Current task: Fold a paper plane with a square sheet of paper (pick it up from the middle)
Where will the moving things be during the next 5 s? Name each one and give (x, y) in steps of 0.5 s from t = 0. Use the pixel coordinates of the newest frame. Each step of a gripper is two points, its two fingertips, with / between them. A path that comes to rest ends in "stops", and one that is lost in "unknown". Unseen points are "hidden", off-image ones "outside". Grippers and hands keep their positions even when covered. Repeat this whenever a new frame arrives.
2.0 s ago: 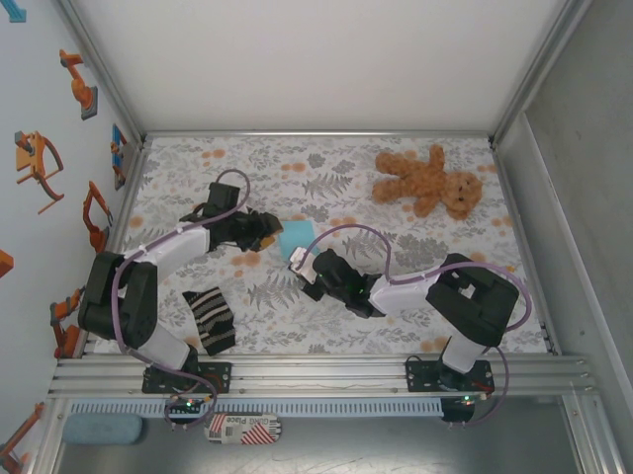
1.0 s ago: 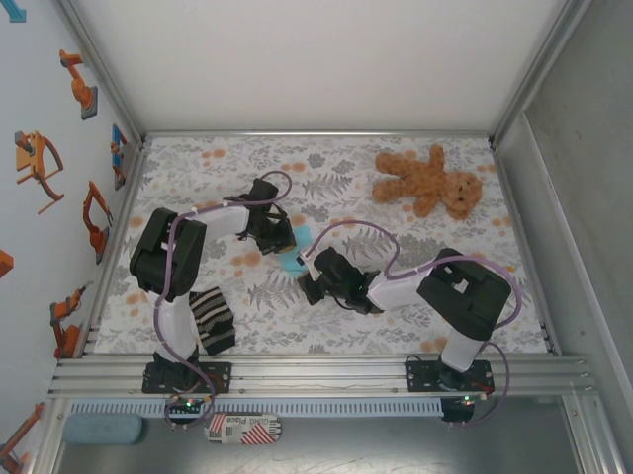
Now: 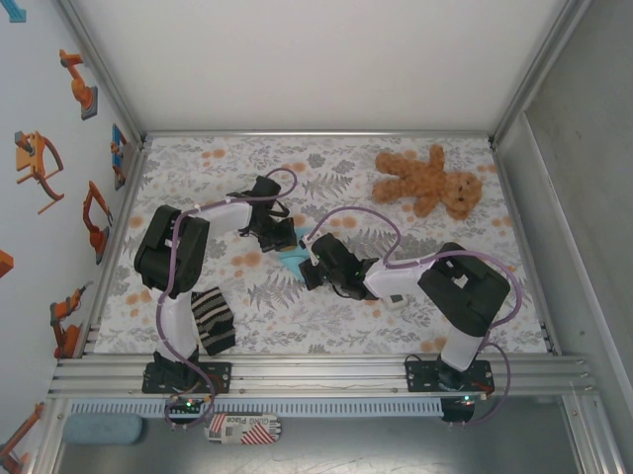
robot's left gripper: (295, 247)/(296, 247) (295, 247)/(295, 247) (295, 247)/(296, 246) (293, 241)/(296, 240) (292, 244)/(294, 244) (292, 244)/(294, 244) (293, 244)/(294, 244) (293, 244)/(294, 244) (293, 244)/(294, 244) (280, 233)/(285, 230) (294, 257)/(295, 256)

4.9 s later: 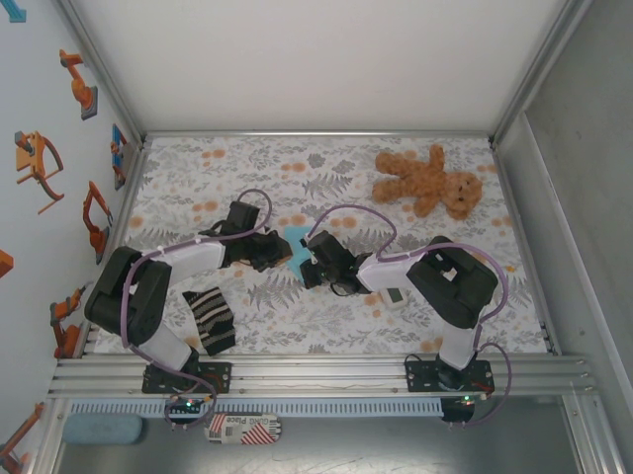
robot's left gripper: (290, 256)/(292, 254) (296, 261)/(297, 261) (298, 265)/(299, 265) (297, 267)/(298, 266) (296, 267)/(297, 266) (288, 235)/(291, 234) (293, 239)/(295, 238) stops

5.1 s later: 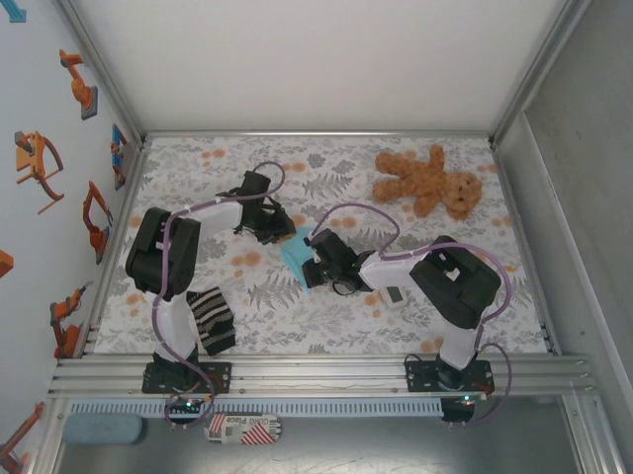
robot's left gripper: (292, 236)/(295, 234) (294, 255)/(295, 255) (299, 264)/(300, 263) (296, 265)/(298, 264) stops
robot's right gripper: (305, 270)/(306, 270) (305, 269)/(305, 269) (305, 269)/(306, 269) (306, 269)/(306, 269) (305, 269)/(305, 269) (305, 269)/(305, 269) (308, 251)/(320, 251) (308, 261)/(309, 261) (298, 271)/(298, 271) (299, 276)/(299, 276) (301, 278)/(301, 278)

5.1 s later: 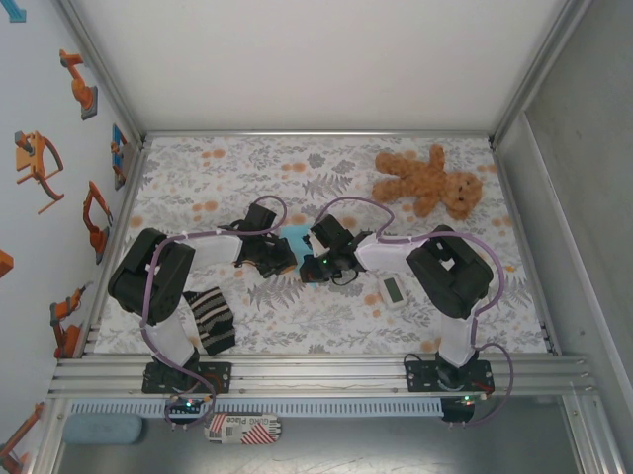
robot's left gripper: (294, 266)/(295, 266) (294, 266)/(295, 266) (294, 266)/(295, 266) (295, 266)/(296, 265) (294, 266)/(295, 265) (294, 266)/(295, 265) (294, 265)/(295, 265) (295, 258)/(298, 257) (303, 269)/(304, 268) (299, 268)/(299, 268) (277, 260)/(278, 259)
robot's right gripper: (302, 279)/(302, 279) (304, 279)/(304, 279) (308, 282)/(308, 282) (311, 283)/(311, 283) (314, 286)/(315, 286) (313, 281)/(313, 281) (305, 277)/(305, 277) stops

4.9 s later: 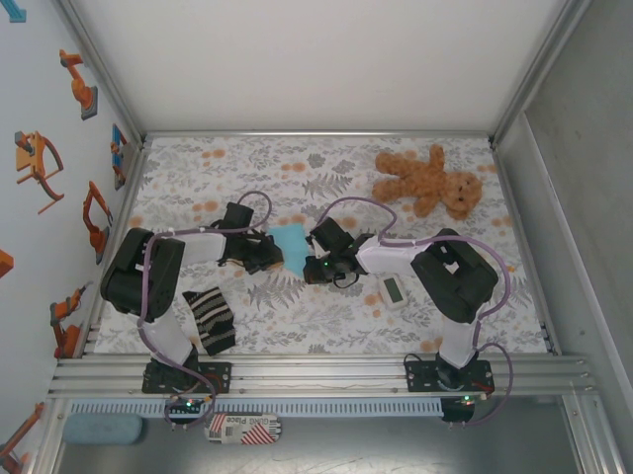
robot's left gripper: (281, 261)/(282, 261) (257, 247)/(259, 246) (262, 260)/(271, 253) (273, 261)/(282, 253) (276, 261)/(285, 253) (281, 255)/(288, 248) (286, 255)/(290, 252) (286, 254)/(286, 253) (282, 245)/(283, 244) stops
robot's right gripper: (308, 279)/(308, 279) (309, 279)/(309, 279) (302, 259)/(304, 259) (305, 261)/(307, 262) (305, 261)/(307, 262) (305, 261)/(307, 261) (304, 259)/(307, 260) (307, 249)/(317, 249) (296, 260)/(305, 256) (294, 265)/(303, 260) (299, 265)/(304, 262)

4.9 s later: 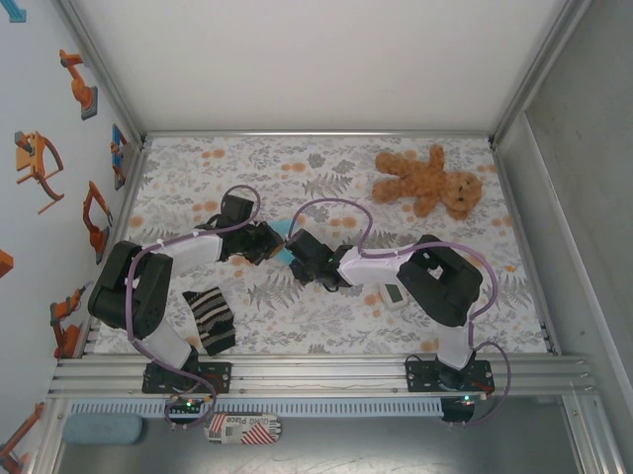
robot's left gripper: (281, 247)/(283, 245) (263, 242)/(272, 233) (259, 260)/(264, 254) (273, 258)/(275, 256) (276, 259)/(278, 257) (275, 258)/(278, 255) (277, 247)/(283, 243) (280, 250)/(285, 246) (279, 253)/(286, 248) (281, 252)/(290, 246) (281, 253)/(291, 246)

